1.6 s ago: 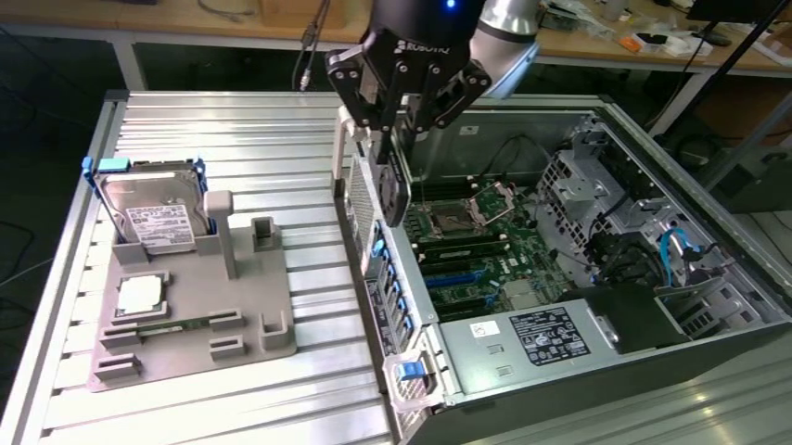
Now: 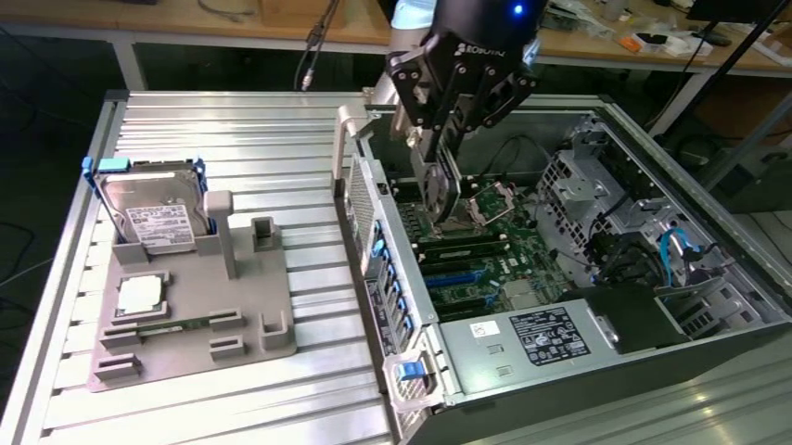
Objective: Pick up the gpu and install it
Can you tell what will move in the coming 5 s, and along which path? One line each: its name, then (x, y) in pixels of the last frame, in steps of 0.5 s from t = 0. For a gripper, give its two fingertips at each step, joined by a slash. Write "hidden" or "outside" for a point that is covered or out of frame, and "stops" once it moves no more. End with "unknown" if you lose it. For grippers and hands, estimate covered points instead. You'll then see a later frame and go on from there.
graphics card with black fan: (432, 166) (442, 164) (452, 162) (457, 161) (461, 160) (464, 159) stops
gripper: (444, 155)/(428, 155) (458, 155)/(442, 155) (472, 154)/(457, 154) (478, 154)/(463, 155) (484, 154)/(470, 155) (488, 154)/(475, 156) (489, 154)/(476, 157) (490, 154)/(478, 158) (491, 155)/(480, 159) stops

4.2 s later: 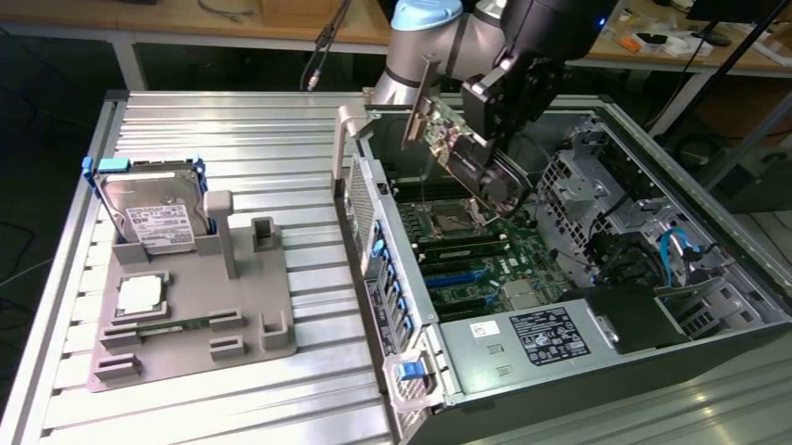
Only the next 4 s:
graphics card with black fan: (469, 156) (469, 157) (469, 158) (470, 161) (473, 163) (478, 164) (486, 161) (491, 159) (495, 159)
gripper: (491, 155)/(481, 160) (492, 157)/(482, 163) (492, 160)/(483, 166) (494, 161)/(486, 167) (494, 161)/(488, 168) (501, 160)/(496, 168) (509, 160)/(505, 168) (517, 160)/(512, 168) (520, 160)/(515, 168)

